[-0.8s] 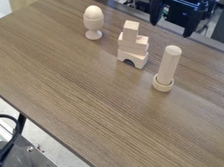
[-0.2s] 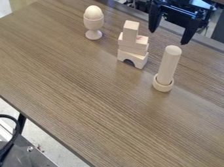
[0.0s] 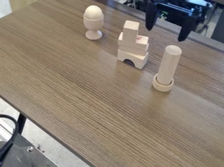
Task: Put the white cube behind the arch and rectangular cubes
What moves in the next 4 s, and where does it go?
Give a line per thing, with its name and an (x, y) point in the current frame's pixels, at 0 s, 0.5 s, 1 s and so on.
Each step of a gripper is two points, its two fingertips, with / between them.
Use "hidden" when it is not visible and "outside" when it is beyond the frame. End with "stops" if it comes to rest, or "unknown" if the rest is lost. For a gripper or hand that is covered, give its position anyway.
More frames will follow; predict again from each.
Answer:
white wooden cube: (131, 31) (131, 31) (131, 31) (131, 31) (131, 31) (131, 31) (128, 31) (134, 18) (142, 13)
black robot gripper: (149, 30)/(180, 41) (141, 19)/(171, 29) (124, 20)/(153, 27) (117, 20)/(145, 25) (120, 23)/(146, 28) (123, 25)/(144, 30) (121, 25)/(138, 30) (127, 12)/(142, 17) (137, 6)/(151, 11)

